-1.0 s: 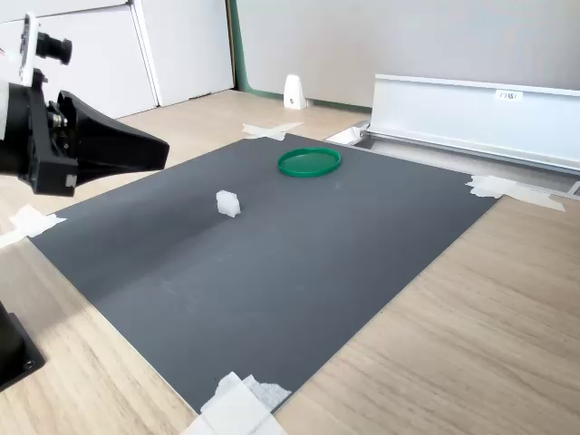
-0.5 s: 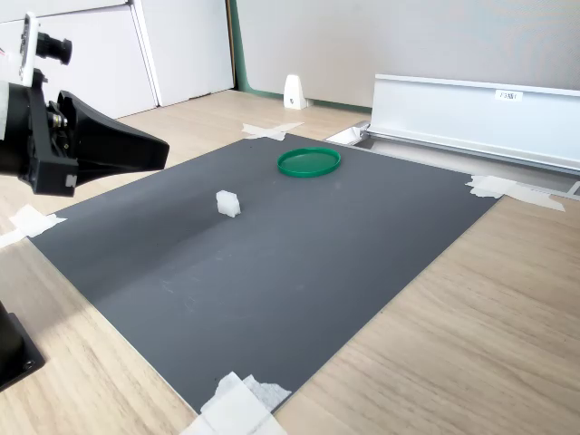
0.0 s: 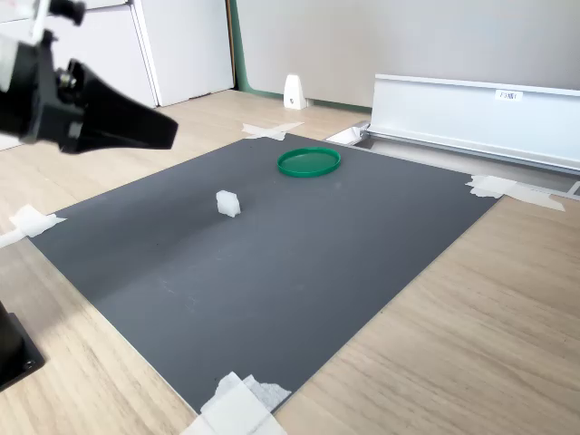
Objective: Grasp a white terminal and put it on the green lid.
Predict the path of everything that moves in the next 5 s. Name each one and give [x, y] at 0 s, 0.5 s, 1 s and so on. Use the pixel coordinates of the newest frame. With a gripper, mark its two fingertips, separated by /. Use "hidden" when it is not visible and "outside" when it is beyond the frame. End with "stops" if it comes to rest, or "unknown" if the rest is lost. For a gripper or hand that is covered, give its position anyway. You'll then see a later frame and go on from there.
white terminal block: [228, 203] [228, 203] [228, 203] [228, 203] [228, 203] [228, 203] [228, 203] [228, 203] [225, 197] [246, 123] [305, 119]
gripper: [164, 129]/[164, 129] [228, 99]/[228, 99] [203, 123]/[204, 123] [170, 128]/[221, 136] [175, 133]/[224, 142] [200, 154]/[247, 164] [208, 182]/[253, 193] [209, 194]/[254, 206] [220, 198]/[242, 204] [237, 126]/[263, 127] [293, 114]/[318, 112]

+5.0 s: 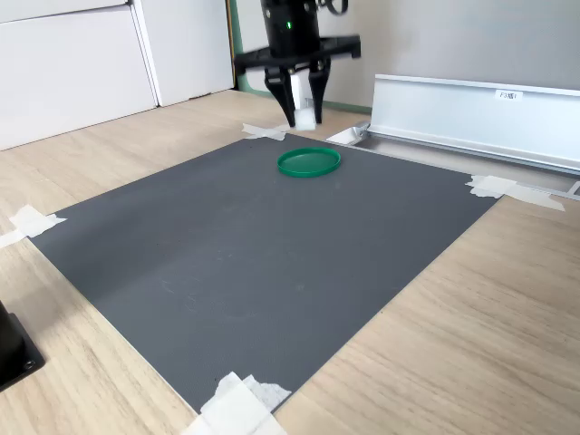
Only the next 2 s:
white terminal block: [305, 119] [309, 155] stops
gripper: [293, 114]/[318, 112] [298, 155]/[321, 153] [283, 126]/[330, 121] outside [197, 1]/[197, 1]

